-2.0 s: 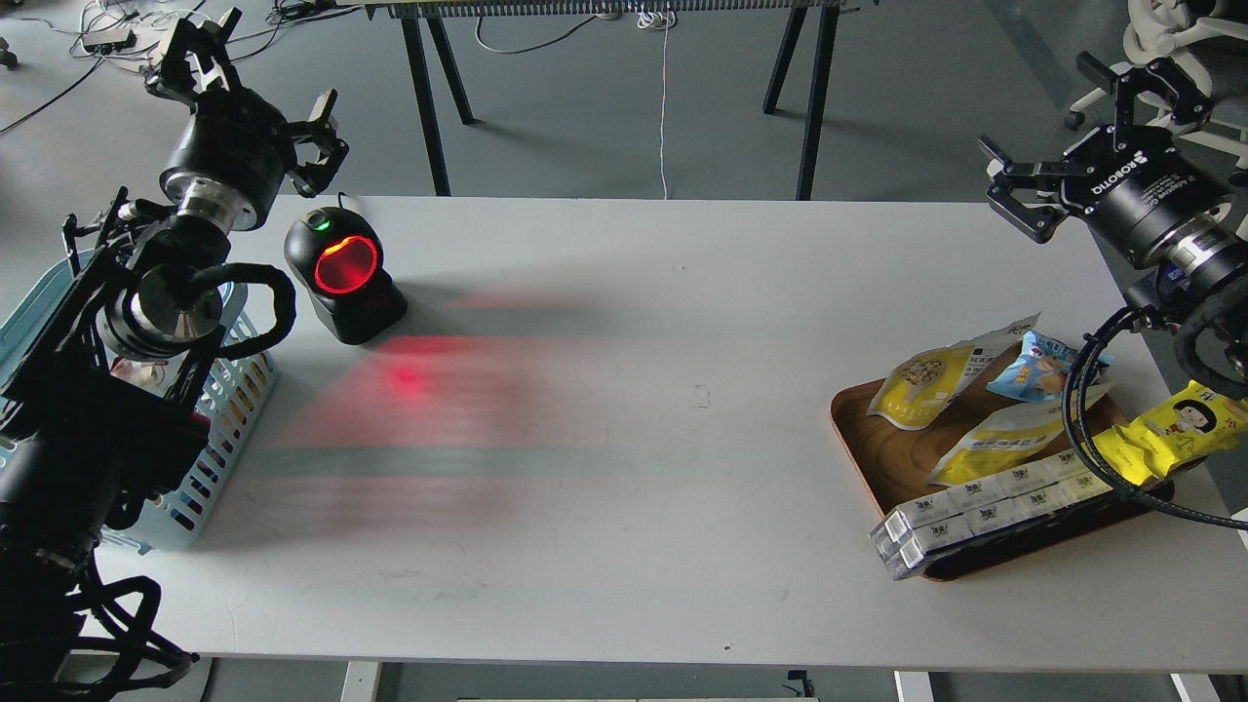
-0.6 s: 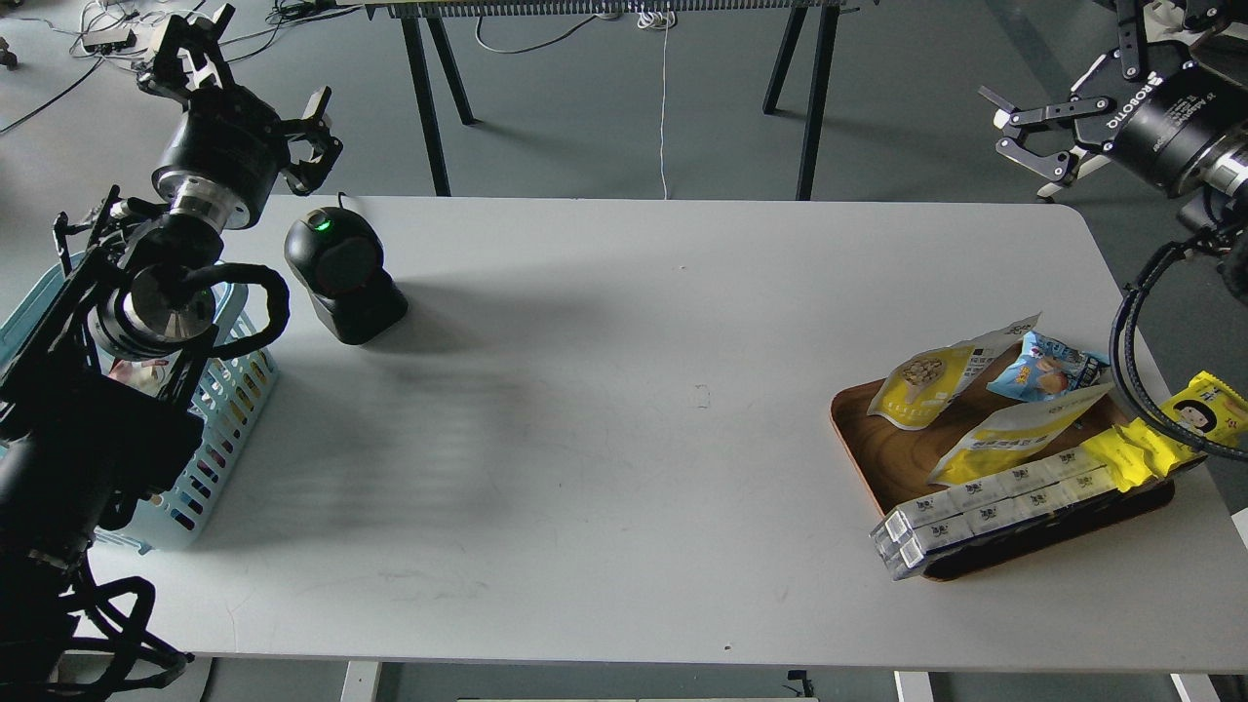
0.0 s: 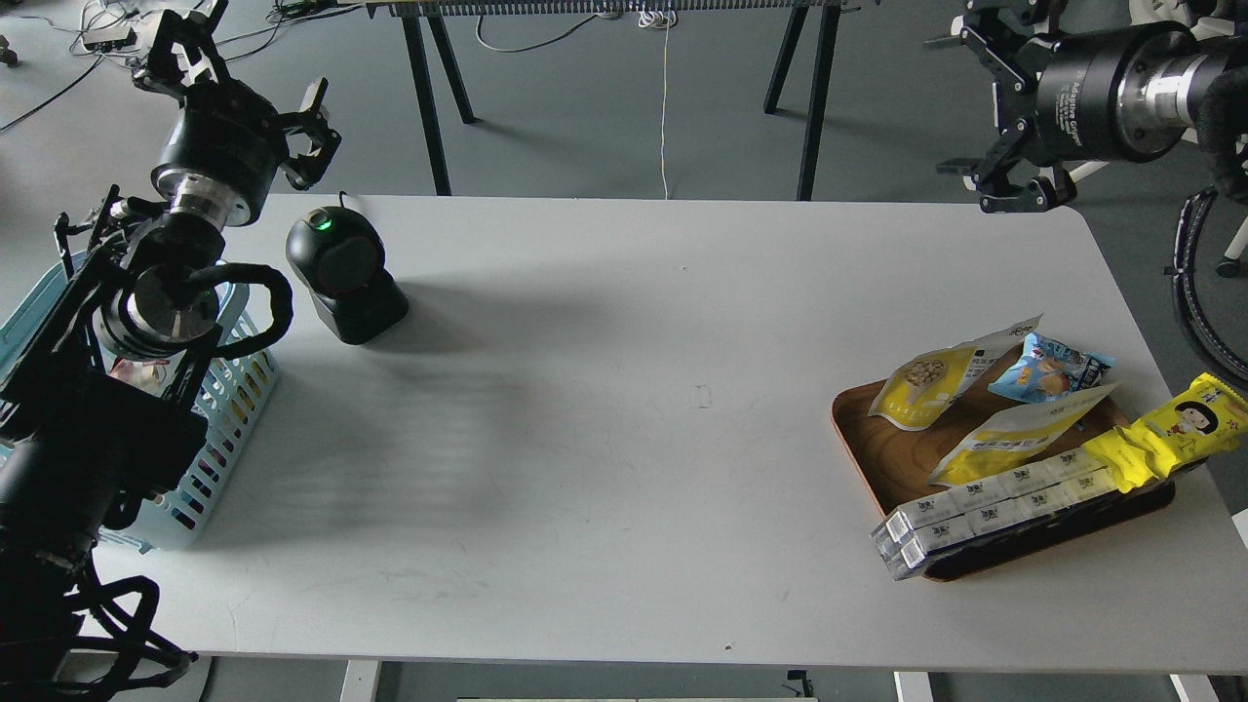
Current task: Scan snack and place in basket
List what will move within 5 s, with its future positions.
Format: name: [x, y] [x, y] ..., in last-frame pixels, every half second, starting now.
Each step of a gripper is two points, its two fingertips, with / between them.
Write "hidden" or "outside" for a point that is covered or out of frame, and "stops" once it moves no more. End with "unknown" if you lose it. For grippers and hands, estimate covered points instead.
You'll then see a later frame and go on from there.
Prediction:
yellow and white snack pouch: [946, 376] [946, 376] [946, 376] [944, 376] [932, 376] [899, 274] [741, 227] [564, 338] [539, 382] [559, 392] [567, 384]
robot's right gripper: [932, 50]/[939, 163] [958, 193]/[966, 301] [968, 278]/[991, 371] [963, 344]/[963, 344] [957, 333]/[957, 333] [941, 239]/[941, 239] [780, 167]/[780, 167] [586, 282]/[586, 282] [556, 334]/[556, 334] [567, 338]/[574, 354] [552, 295]/[587, 371]

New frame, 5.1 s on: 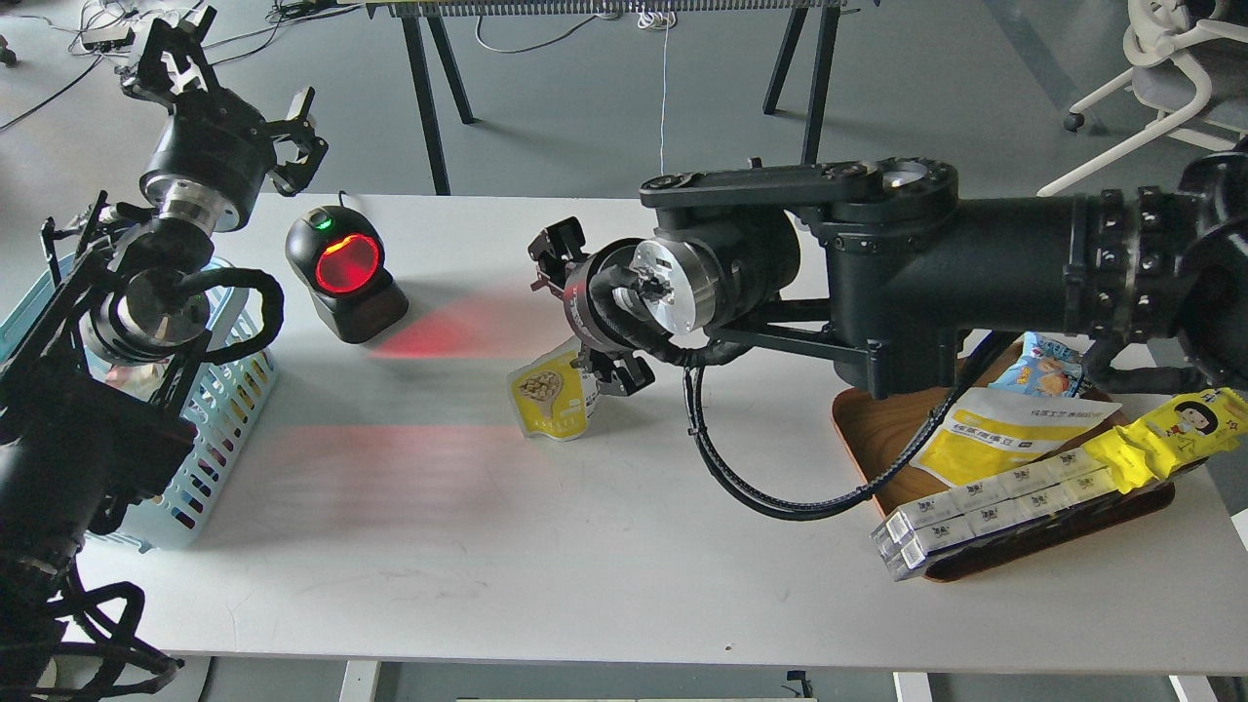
yellow and white snack pouch: [567, 382] [567, 382] [567, 382] [567, 382] [567, 382] [567, 382] [567, 382] [568, 382] [570, 378] [547, 355] [510, 327]
robot's left gripper: [237, 36]/[325, 106] outside/[190, 67] outside [248, 139]/[159, 129] [460, 304]/[388, 248] [552, 348]/[488, 287] [569, 383]/[516, 331] [552, 362]/[549, 360] [555, 365]/[555, 365] [520, 329]/[520, 329] [484, 288]/[484, 288]
robot's right gripper: [546, 288]/[583, 367] [730, 72]/[730, 173] outside/[946, 75] [1041, 3]/[949, 80] [1037, 47]/[948, 116] [1039, 51]/[952, 122] [1037, 59]/[951, 131] [1033, 64]/[948, 136] [1035, 64]/[950, 136] [1033, 73]/[949, 144] [1027, 77]/[945, 148]

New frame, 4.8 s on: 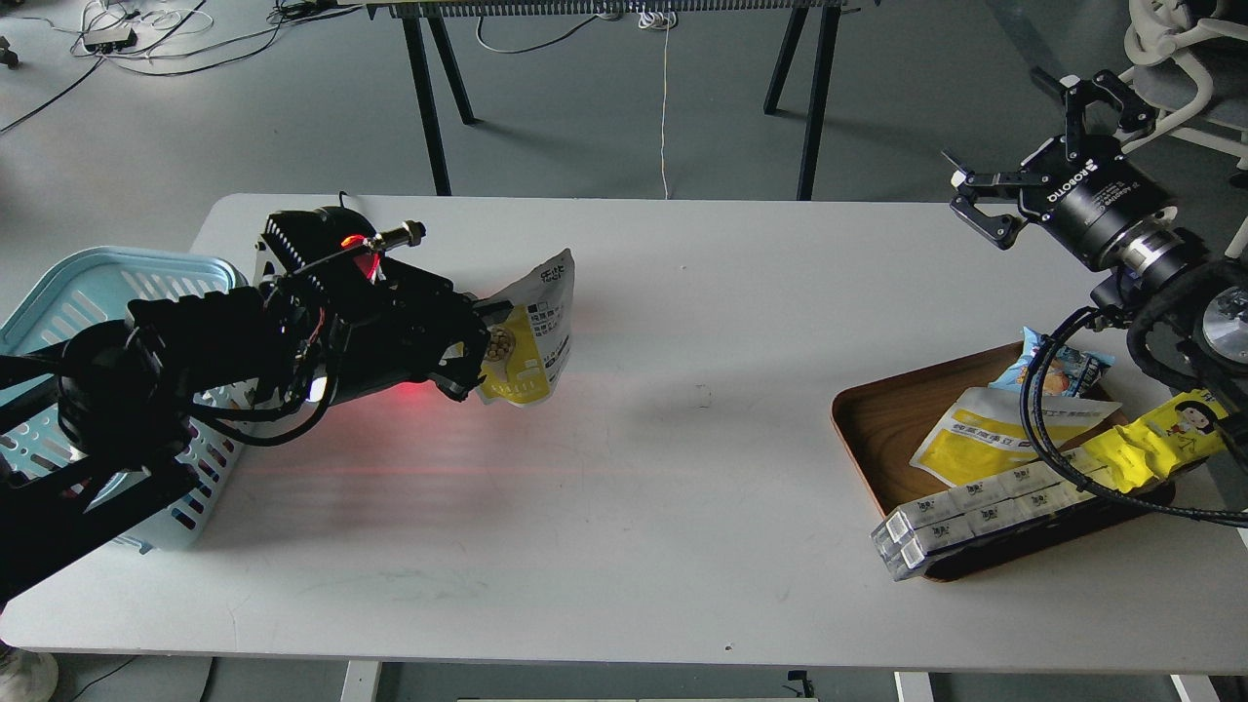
yellow and white snack pouch: [521, 333] [488, 313] [464, 303] [456, 307] [449, 307] [520, 270] [564, 256] [525, 310] [490, 316] [368, 181] [113, 189]
robot's left gripper: [494, 307]/[494, 307] [464, 278]/[464, 278] [435, 274]/[435, 274] [415, 292]/[415, 292] [417, 273]/[417, 273] [463, 230]/[463, 230] [538, 220]/[538, 220] [495, 278]/[495, 278] [460, 280]/[460, 280] [341, 144]/[341, 144] [25, 149]/[25, 149]

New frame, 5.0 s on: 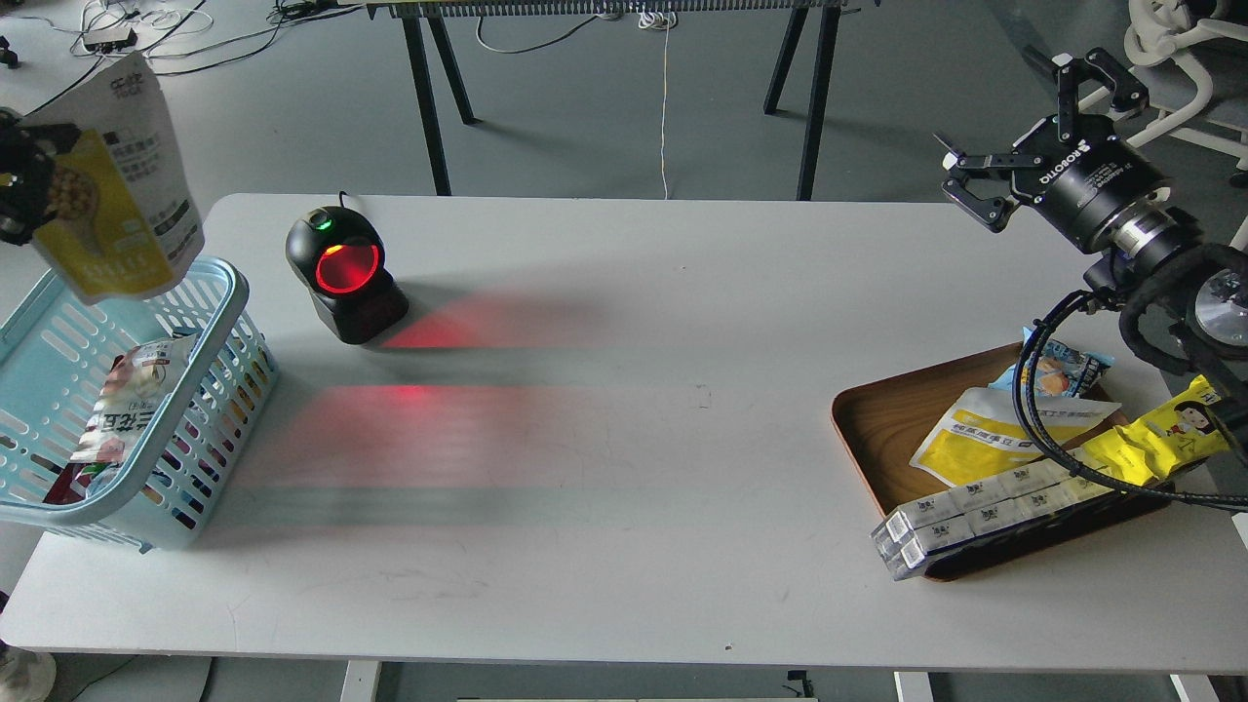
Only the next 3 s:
yellow and white snack pouch: [109, 189] [4, 321] [23, 368] [36, 416] [42, 430] stops
robot's left gripper: [21, 152]/[21, 152] outside outside outside [15, 361]/outside outside outside
robot's right gripper: [1021, 55]/[938, 129] [1004, 58]/[924, 134] [995, 59]/[916, 135] [991, 63]/[913, 140] [985, 64]/[908, 140] [984, 25]/[904, 105] [974, 7]/[892, 91]

